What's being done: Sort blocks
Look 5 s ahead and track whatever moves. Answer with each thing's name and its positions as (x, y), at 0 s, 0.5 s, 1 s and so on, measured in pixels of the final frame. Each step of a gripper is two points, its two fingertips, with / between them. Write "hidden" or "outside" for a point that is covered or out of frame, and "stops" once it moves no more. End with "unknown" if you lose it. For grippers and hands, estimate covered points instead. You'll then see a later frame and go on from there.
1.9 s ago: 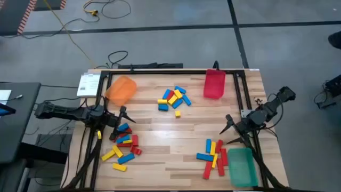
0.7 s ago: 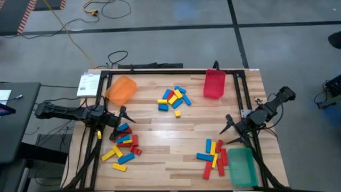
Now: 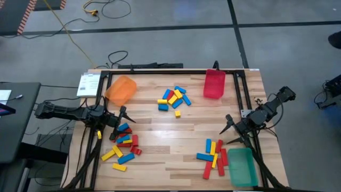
robot's right gripper: (226, 144)/(219, 134) (226, 144)/(219, 134) (226, 144)/(219, 134) (226, 144)/(219, 134) (226, 144)/(219, 134) (226, 144)/(219, 134) (226, 144)/(219, 134) (226, 144)/(219, 134) (225, 142)/(218, 132) (225, 141)/(219, 130) (226, 130)/(221, 118)

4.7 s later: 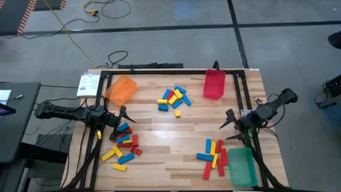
robot's left gripper: (136, 124)/(132, 134) (136, 124)/(132, 134) (136, 124)/(132, 134) (136, 124)/(132, 134) (136, 124)/(132, 134) (135, 125)/(132, 134) (124, 132)/(118, 142) (135, 111)/(132, 123) (149, 108)/(147, 119) (133, 134)/(129, 144) (138, 138)/(131, 146)
robot's right gripper: (226, 138)/(220, 127) (225, 126)/(221, 114) (219, 127)/(216, 115) (219, 127)/(216, 115) (218, 129)/(214, 117) (216, 130)/(213, 119) stops

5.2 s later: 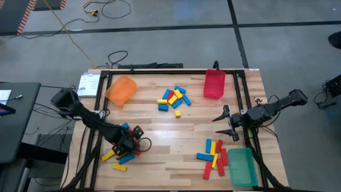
red arch block: (135, 140) hidden (134, 146) (133, 146) (134, 143) hidden (131, 84) (131, 83) (130, 82) (126, 81) (124, 84)
robot's left gripper: (139, 138)/(131, 144) (140, 138)/(136, 141) (141, 135)/(137, 139) (139, 135)/(135, 139) (143, 131)/(140, 134) (146, 108)/(145, 113) (136, 82)/(138, 86) (132, 79)/(134, 83) (131, 80)/(133, 83) (126, 79)/(129, 81) (124, 81)/(127, 84)

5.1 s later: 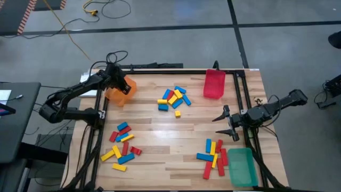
short blue block: (163, 107) (163, 107) (163, 107) (164, 107) (165, 107) (164, 106) (164, 107) (166, 109) (173, 108) (180, 107) (186, 107)
robot's left gripper: (123, 82)/(127, 85) (128, 80)/(133, 86) (151, 103)/(150, 111) (161, 107)/(159, 114) (165, 105)/(164, 111) (164, 104)/(163, 110) (164, 104)/(163, 109) (167, 109)/(166, 113) (186, 102)/(185, 107) (187, 103)/(187, 108) (187, 107)/(186, 111)
robot's right gripper: (215, 132)/(212, 121) (215, 132)/(212, 121) (215, 131)/(212, 120) (215, 131)/(212, 120) (214, 132)/(211, 121) (214, 132)/(211, 121) (214, 132)/(211, 121) (214, 130)/(211, 119) (209, 116)/(209, 104) (189, 110)/(192, 99) (183, 110)/(186, 99)

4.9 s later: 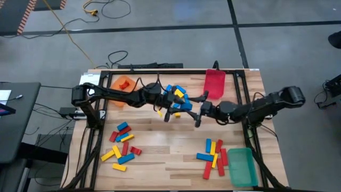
short blue block: (186, 107) (186, 107) (189, 103) (204, 85) hidden hidden hidden hidden hidden (210, 78) (210, 78)
robot's left gripper: (187, 106)/(186, 111) (187, 107)/(186, 112) (187, 102)/(186, 109) (176, 101)/(176, 110) (173, 127)/(170, 136) (171, 142)/(166, 151) (170, 142)/(166, 152) (170, 142)/(166, 152) (170, 143)/(165, 152) (171, 134)/(169, 143) (174, 117)/(174, 125)
robot's right gripper: (183, 109)/(186, 98) (185, 109)/(187, 102) (186, 106)/(187, 101) (205, 82)/(208, 80) (207, 77)/(210, 75) (206, 76)/(210, 74) (207, 75)/(211, 73) (206, 75)/(212, 73) (205, 75)/(210, 73) (199, 82)/(204, 78) (193, 116)/(196, 110)

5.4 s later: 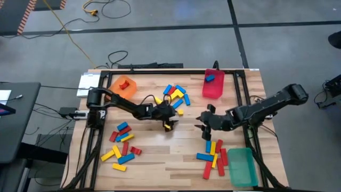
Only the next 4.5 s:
yellow cube: (180, 112) (181, 112) (181, 114) (181, 117) (181, 125) (181, 129) (182, 130) stops
robot's left gripper: (177, 112)/(179, 121) (181, 108)/(183, 116) (183, 111)/(184, 118) (182, 117)/(183, 121) (184, 127)/(184, 132) (185, 127)/(184, 132) (186, 129)/(186, 134) stops
robot's right gripper: (195, 126)/(196, 120) (195, 130)/(196, 123) (195, 132)/(196, 125) (194, 133)/(196, 126) (185, 132)/(187, 123) (183, 134)/(185, 124) (184, 134)/(185, 124) (183, 135)/(184, 127) stops

